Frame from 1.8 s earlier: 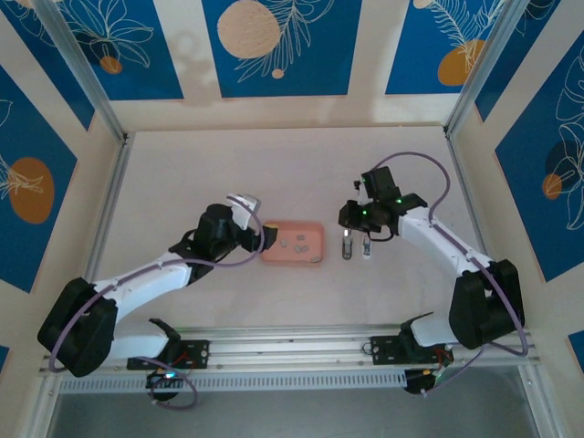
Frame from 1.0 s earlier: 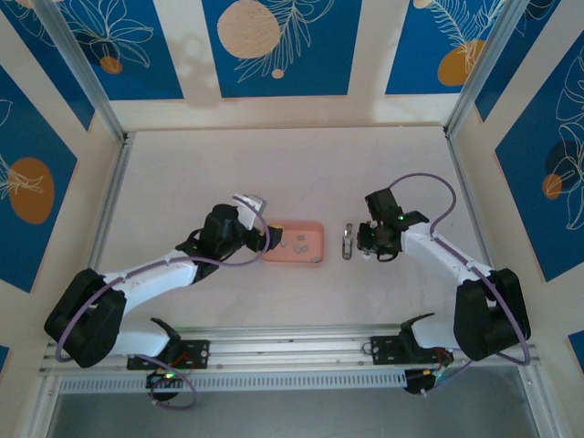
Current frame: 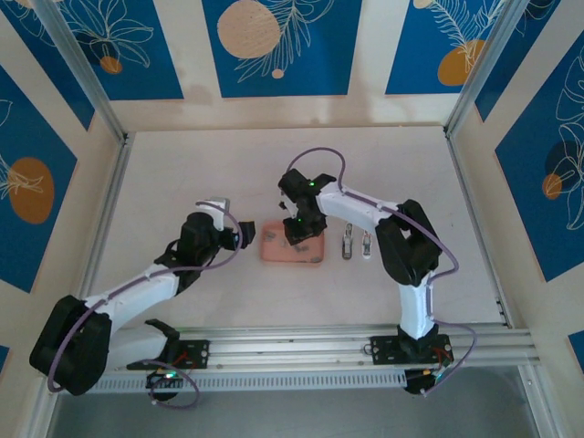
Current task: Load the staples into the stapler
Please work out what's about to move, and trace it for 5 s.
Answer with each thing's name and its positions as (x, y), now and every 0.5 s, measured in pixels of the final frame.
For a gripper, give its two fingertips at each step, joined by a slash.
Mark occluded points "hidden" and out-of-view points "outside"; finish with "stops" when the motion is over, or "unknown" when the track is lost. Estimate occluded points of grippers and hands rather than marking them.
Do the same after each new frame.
robot's left gripper: (221, 217)/(250, 221) (219, 218)/(247, 222) (219, 218)/(247, 222) (219, 218)/(247, 222) (219, 219)/(247, 222) (220, 219)/(248, 222) (235, 219)/(261, 227) (254, 218)/(278, 230) stops
robot's right gripper: (295, 241)/(303, 237) (291, 249)/(299, 245) (292, 249)/(299, 246) (290, 245)/(298, 241) (293, 249)/(300, 246) (296, 247)/(301, 245) (313, 226)/(318, 225) (358, 240)/(364, 241) (368, 246)/(373, 246) (366, 245)/(371, 245) (371, 239)/(376, 240)

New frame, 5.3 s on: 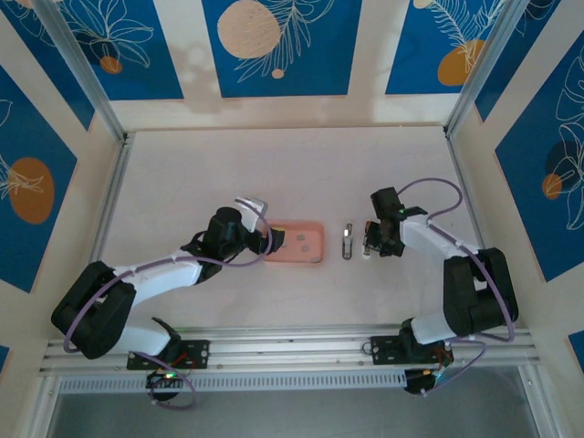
robot's right gripper: (376, 245)/(380, 247) (369, 249)/(374, 250) (369, 242)/(374, 243) (365, 239)/(370, 240) (366, 242)/(371, 244) stops

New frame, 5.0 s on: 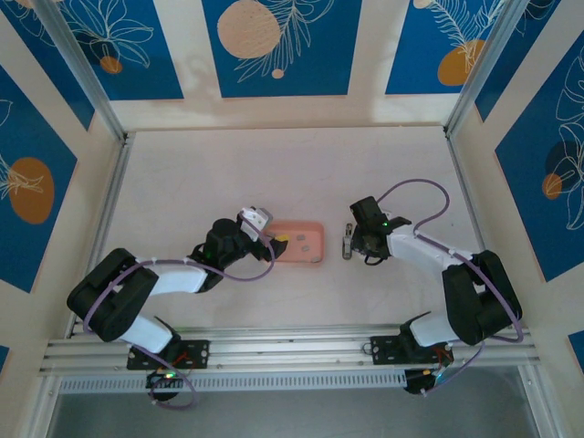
robot's left gripper: (265, 216)/(287, 235) (265, 216)/(287, 236) (265, 216)/(287, 236) (265, 217)/(287, 236) (266, 217)/(287, 236) (269, 214)/(290, 234) (270, 214)/(291, 233) (271, 214)/(291, 233) (298, 186)/(316, 205) (333, 198)/(346, 215) (347, 213)/(358, 228)
robot's right gripper: (364, 243)/(369, 245) (363, 244)/(368, 245) (364, 247)/(369, 248) (363, 247)/(369, 249) (366, 235)/(374, 239) (366, 245)/(372, 248) (366, 249)/(370, 252) (366, 250)/(370, 254) (375, 231)/(382, 238) (376, 235)/(382, 243) (382, 237)/(388, 245)

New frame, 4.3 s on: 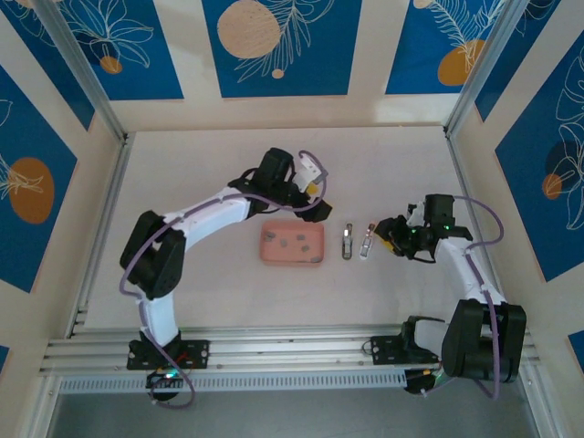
robot's left gripper: (318, 193)/(332, 210) (343, 209)/(355, 225) (353, 217)/(363, 231) (357, 221)/(366, 235) (358, 225)/(364, 240) (354, 247)/(358, 263) (339, 228)/(348, 249) (320, 226)/(333, 246) (319, 224)/(333, 244) (320, 221)/(333, 241) (320, 213)/(335, 232)
robot's right gripper: (375, 232)/(382, 240) (380, 236)/(386, 244) (382, 237)/(388, 245) (383, 237)/(389, 245) (383, 237)/(389, 245) (383, 236)/(388, 244) (357, 244)/(362, 250) (347, 245)/(352, 250) (346, 252)/(349, 255) (346, 242)/(352, 247) (344, 241)/(349, 245)

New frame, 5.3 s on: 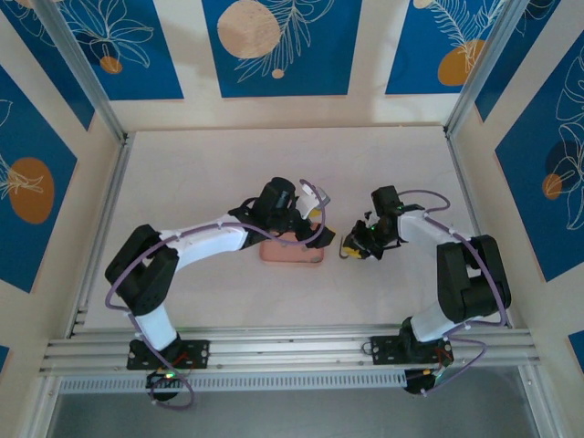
robot's left gripper: (320, 213)/(335, 232) (330, 205)/(346, 221) (347, 205)/(363, 216) (361, 215)/(377, 224) (368, 217)/(382, 226) (375, 220)/(386, 231) (383, 233)/(392, 244) (379, 236)/(390, 248) (349, 207)/(365, 219) (345, 206)/(362, 217) (320, 196)/(339, 206)
robot's right gripper: (345, 249)/(348, 252) (350, 232)/(358, 238) (380, 238)/(385, 247) (378, 246)/(382, 255) (380, 249)/(384, 257) (382, 247)/(386, 255) (383, 247)/(387, 255) (386, 241)/(391, 249) (370, 240)/(375, 246) (370, 246)/(374, 251) (369, 226)/(382, 237)

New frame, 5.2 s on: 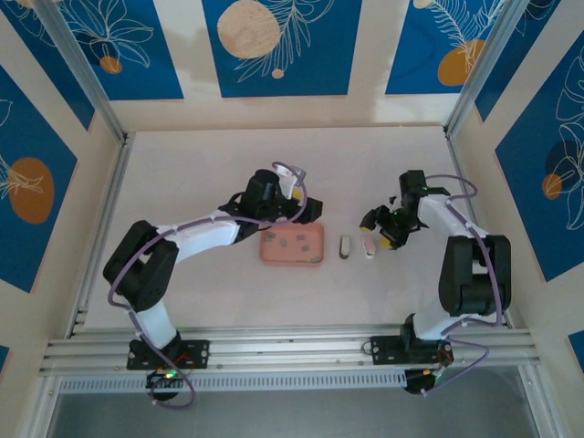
pink stapler: (369, 246) (369, 247) (364, 240) (349, 218) stops
robot's left gripper: (302, 196)/(322, 205) (292, 203)/(313, 210) (292, 201)/(313, 209) (281, 198)/(303, 205) (272, 197)/(296, 204) (216, 165)/(250, 173) (174, 199)/(209, 201) (177, 210)/(210, 213) (171, 214)/(203, 215) (166, 206)/(198, 206) (167, 208)/(199, 207)
robot's right gripper: (363, 230)/(379, 242) (356, 241)/(372, 246) (361, 236)/(368, 238) (347, 215)/(353, 216) (340, 216)/(353, 218) (371, 172)/(402, 182) (401, 201)/(431, 212) (393, 214)/(421, 222) (374, 200)/(402, 203) (368, 202)/(396, 202) (368, 202)/(396, 202)

